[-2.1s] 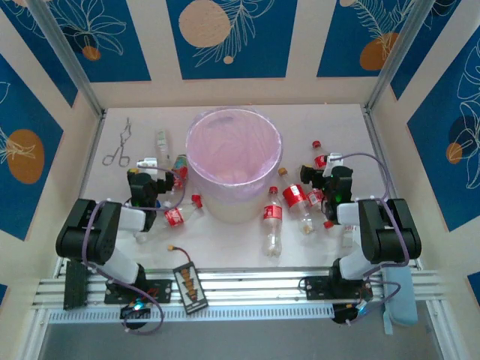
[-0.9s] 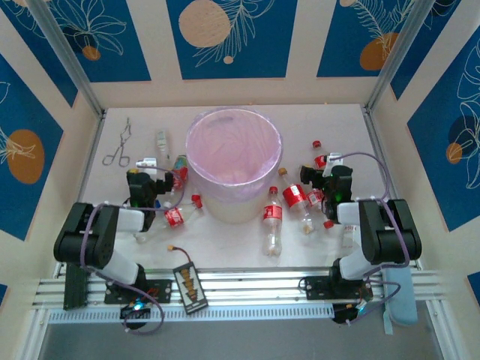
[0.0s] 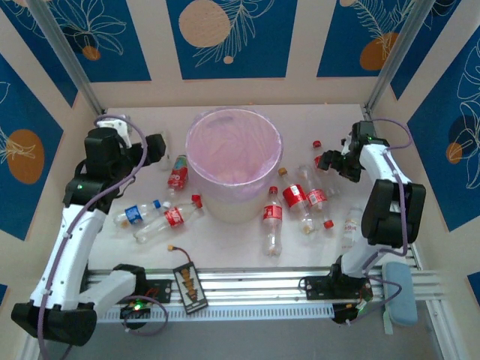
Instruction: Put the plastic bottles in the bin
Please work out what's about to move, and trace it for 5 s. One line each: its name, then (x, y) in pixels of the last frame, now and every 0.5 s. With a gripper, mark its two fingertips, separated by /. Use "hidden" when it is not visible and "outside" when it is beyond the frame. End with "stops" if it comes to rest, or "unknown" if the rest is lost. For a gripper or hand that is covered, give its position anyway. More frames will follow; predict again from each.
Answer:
red-capped cola bottle: (325, 169) (323, 169) (325, 154) (314, 112) (259, 116) (237, 133) (234, 148) (231, 159) (233, 178) stops
robot's left gripper: (130, 146)/(158, 139) (180, 142)/(208, 144) (186, 143)/(208, 144) (188, 144)/(210, 145) (192, 140)/(214, 140) stops
robot's right gripper: (323, 169)/(343, 176) (314, 173)/(329, 178) (320, 165)/(332, 168) (305, 114)/(316, 116) (252, 129)/(262, 125) (235, 146)/(244, 142) (233, 162)/(243, 156) (229, 171)/(241, 163) (224, 171)/(241, 158) (238, 135)/(261, 121) (311, 161)/(333, 166)

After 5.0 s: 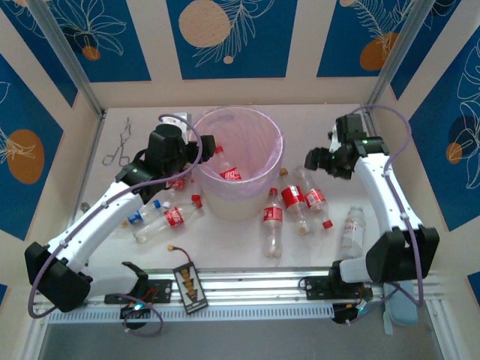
red-capped cola bottle: (313, 196) (311, 196) (315, 192) (319, 189) (323, 157) (291, 113) (244, 117) (230, 147) (231, 153) (230, 160) (228, 167)
robot's right gripper: (311, 166)/(333, 171) (305, 196)/(325, 202) (304, 195)/(323, 202) (307, 197)/(323, 203) (320, 162)/(335, 168) (282, 105)/(298, 105) (224, 133)/(238, 129) (227, 162)/(239, 157) (227, 168)/(242, 161) (225, 169)/(244, 160) (229, 147)/(253, 134)

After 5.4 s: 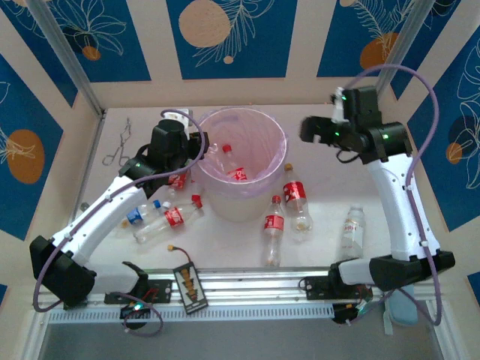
white-capped clear bottle: (353, 232) (351, 232) (346, 229) (340, 226) (334, 223) (332, 223) (331, 223) (339, 177) (304, 132) (264, 133) (245, 153)
robot's right gripper: (307, 130)/(338, 133) (341, 208)/(365, 226) (335, 209)/(356, 228) (329, 211)/(347, 226) (331, 200)/(349, 213) (325, 203)/(346, 218) (325, 210)/(341, 221) (336, 173)/(351, 185) (303, 109)/(318, 115) (231, 128)/(247, 127) (234, 156)/(251, 152)

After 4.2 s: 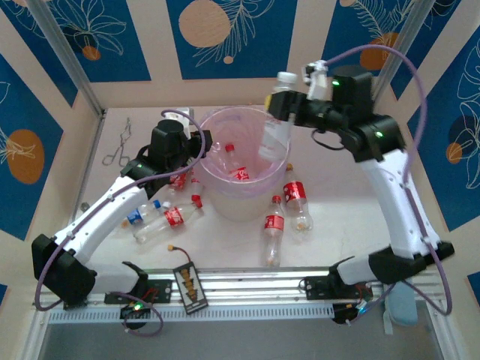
white-capped clear bottle: (278, 118) (254, 142) (246, 156) (247, 161) (250, 162) (252, 161) stops
yellow-capped bottle with red label: (296, 197) (296, 197) (296, 197) (296, 197) (296, 197) (296, 197) (296, 197) (296, 197) (299, 195) (300, 193) (309, 176)
robot's right gripper: (269, 103)/(284, 105) (230, 140)/(247, 138) (237, 162)/(253, 157) (233, 168)/(254, 161) (231, 168)/(256, 159) (231, 147)/(259, 138) (284, 125)/(313, 125) (298, 188)/(322, 194) (289, 197)/(311, 203) (290, 195)/(308, 200) (298, 189)/(315, 194)

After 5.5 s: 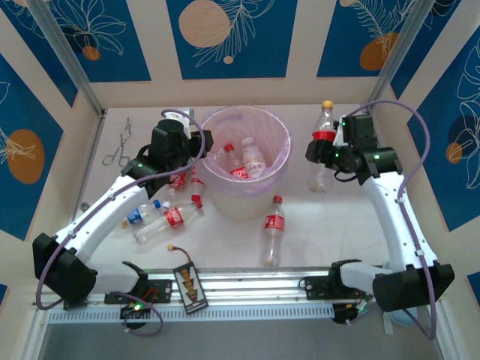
yellow-capped bottle with red label: (323, 147) (304, 103) (278, 120) (253, 136) (243, 155) (240, 163) stops
robot's right gripper: (312, 153)/(331, 158) (289, 113)/(309, 112) (242, 123)/(260, 119) (242, 152)/(259, 149) (240, 158)/(261, 153) (240, 145)/(260, 139) (234, 153)/(248, 149) (236, 136)/(260, 130) (304, 161)/(329, 165) (280, 218)/(303, 227) (268, 223)/(289, 232)

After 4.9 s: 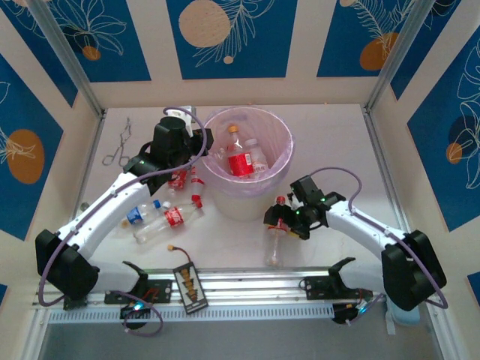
red-capped cola bottle: (277, 232) (282, 232) (292, 220) (328, 166) (299, 100) (261, 117) (256, 135) (259, 150) (257, 157) stops
robot's right gripper: (268, 223)/(289, 232) (273, 226)/(289, 233) (284, 213)/(299, 218) (320, 160)/(336, 163) (291, 95)/(308, 93) (251, 110)/(265, 106) (248, 140)/(263, 135) (244, 136)/(266, 129) (245, 132)/(258, 128) (244, 137)/(258, 133) (264, 115)/(285, 111)

